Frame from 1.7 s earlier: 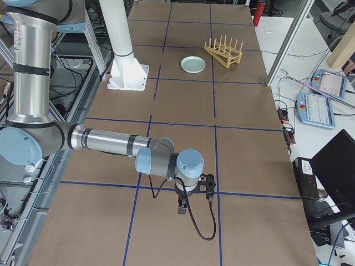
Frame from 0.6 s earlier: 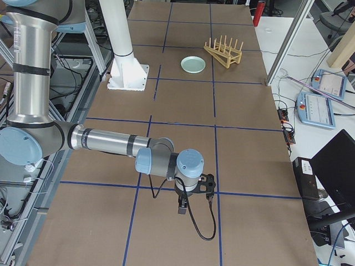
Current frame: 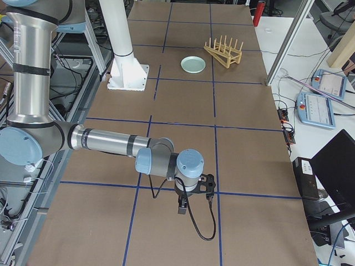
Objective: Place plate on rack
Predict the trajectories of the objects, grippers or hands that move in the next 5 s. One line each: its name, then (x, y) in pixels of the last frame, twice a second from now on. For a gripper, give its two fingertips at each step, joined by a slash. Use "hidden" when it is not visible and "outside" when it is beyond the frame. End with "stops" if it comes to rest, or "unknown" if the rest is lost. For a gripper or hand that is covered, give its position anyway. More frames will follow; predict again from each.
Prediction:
pale green plate: (193, 64) (193, 64) (193, 64) (193, 64) (193, 64) (193, 64) (193, 64) (198, 59) (204, 50) (218, 40) (232, 29)
robot's left gripper: outside (199, 3)/(198, 5) (200, 21)/(202, 24) (197, 43)/(200, 48) (198, 61)/(201, 69) (196, 69)/(200, 76) (197, 72)/(199, 75) (198, 73)/(199, 73) (209, 54)/(210, 54) (224, 31)/(224, 30) (238, 19)/(238, 18)

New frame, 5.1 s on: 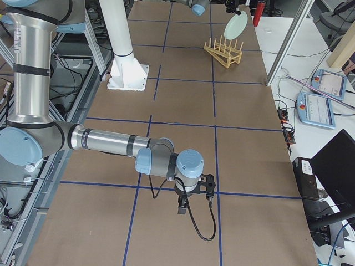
pale green plate: (236, 25) (237, 29) (237, 32) (236, 35) (234, 39) (234, 41) stops
robot's left gripper: (240, 17)/(240, 17) (241, 20)/(241, 20) (239, 25)/(239, 25) (238, 29)/(238, 29) (236, 34)/(236, 33) (235, 36)/(235, 35) (234, 37)/(235, 36) (232, 33)/(237, 28) (229, 17)/(231, 19) (221, 3)/(221, 8) outside

